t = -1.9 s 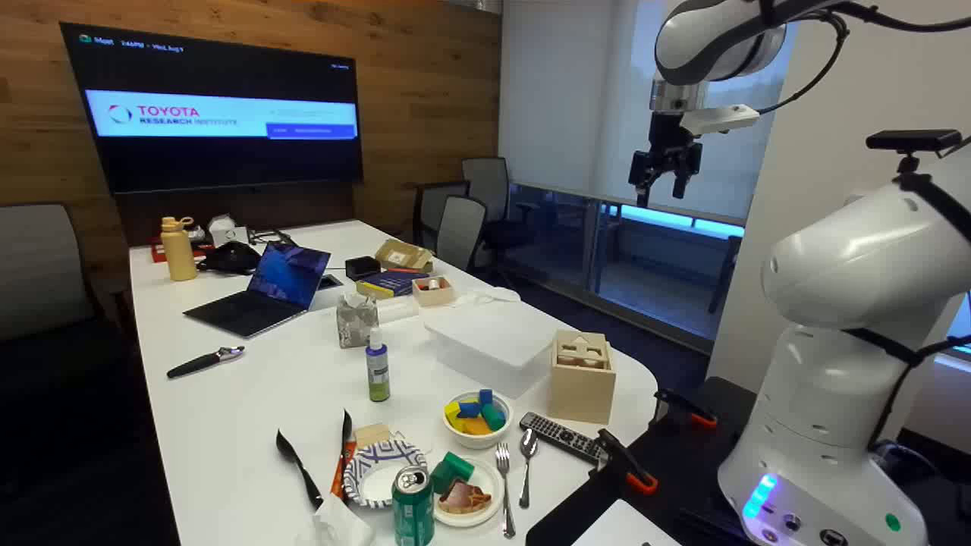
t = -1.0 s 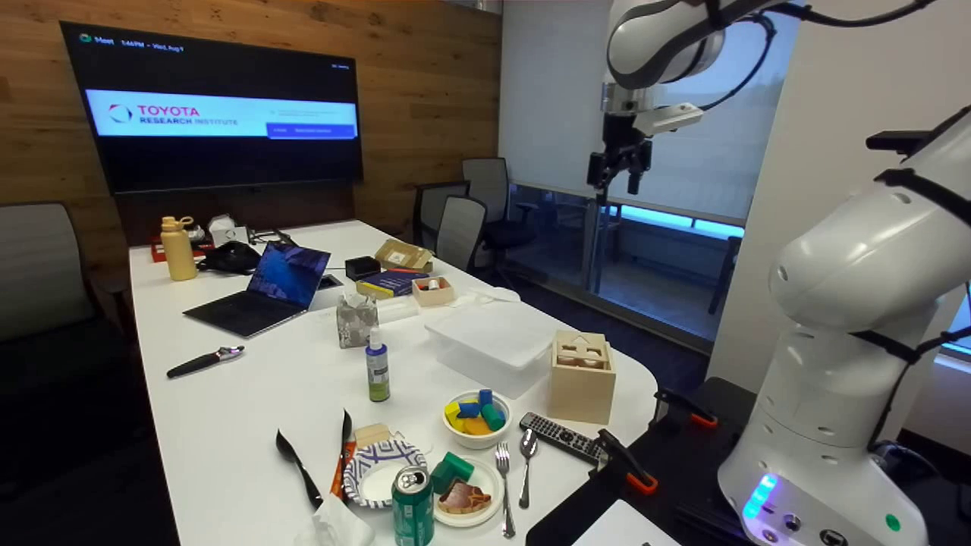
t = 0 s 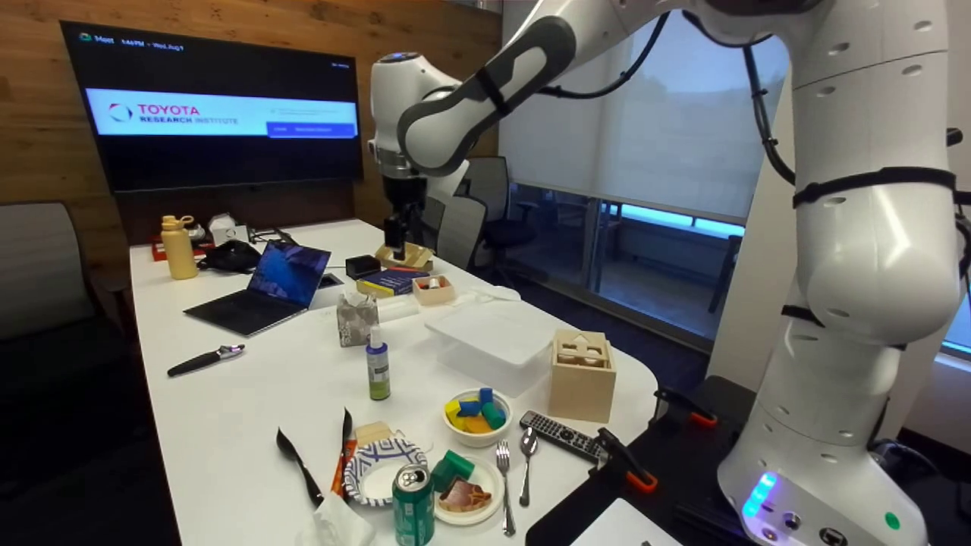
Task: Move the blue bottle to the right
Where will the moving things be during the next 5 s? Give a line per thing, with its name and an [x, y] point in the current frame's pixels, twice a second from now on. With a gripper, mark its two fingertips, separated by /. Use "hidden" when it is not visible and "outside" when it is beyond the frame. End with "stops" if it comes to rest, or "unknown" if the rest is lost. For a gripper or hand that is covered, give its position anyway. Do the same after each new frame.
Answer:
blue spray bottle: [378, 369] [378, 369] [378, 369] [378, 369] [378, 369] [378, 369] [378, 369] [378, 369] [376, 370] [386, 363] [402, 356]
gripper: [413, 235]/[399, 259] [375, 275]/[363, 300] [391, 309]/[379, 332] [396, 326]/[384, 344] [391, 338]/[380, 353] [387, 340]/[377, 358] [386, 335]/[376, 353] [382, 335]/[374, 350] [380, 343]/[377, 349] [385, 340]/[381, 346] [407, 330]/[402, 336]

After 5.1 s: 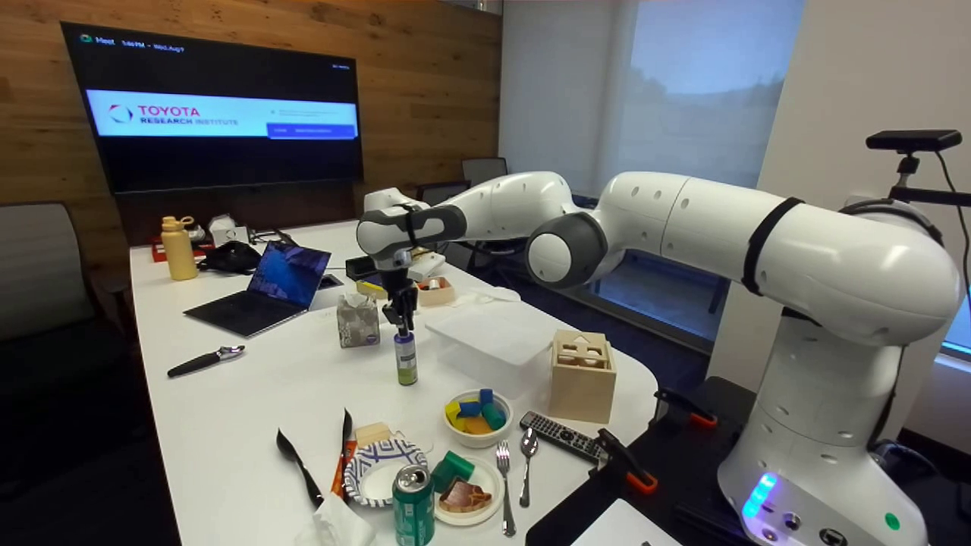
blue spray bottle: [405, 355] [416, 355] [419, 353] [423, 351] [429, 348] [429, 344] [427, 347] [426, 350] [422, 350] [413, 348] [410, 347]
gripper: [409, 330]/[404, 335] [420, 330]/[413, 334] [422, 329]/[413, 333] [426, 328]/[417, 331] [431, 325]/[422, 328] [431, 319]/[422, 323] [431, 325]/[422, 329] [427, 327]/[418, 331] [426, 327]/[417, 331] [415, 325]/[406, 328] [422, 326]/[401, 330]

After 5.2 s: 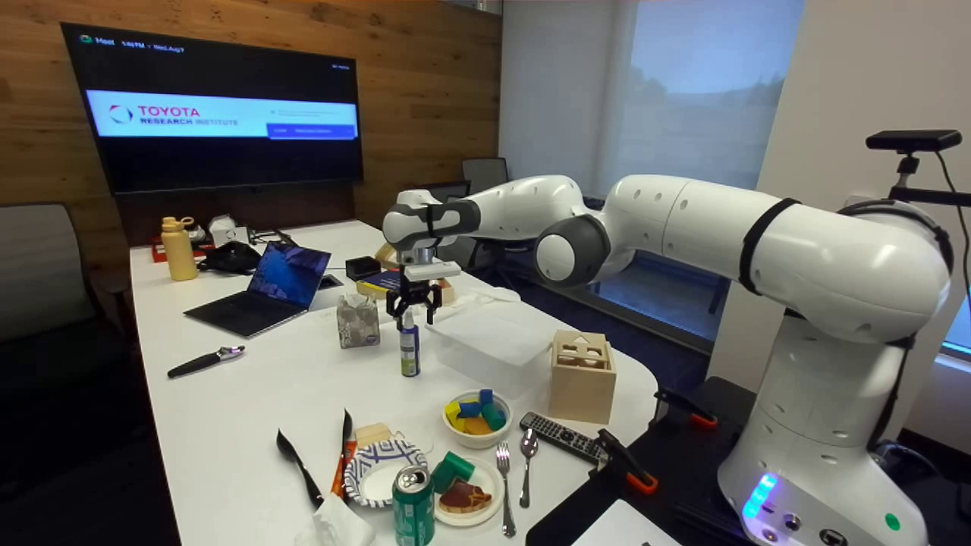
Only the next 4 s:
gripper: [428, 324]/[401, 330] [441, 322]/[412, 331] [438, 308]/[408, 319] [433, 300]/[400, 309] [424, 290]/[391, 297] stops

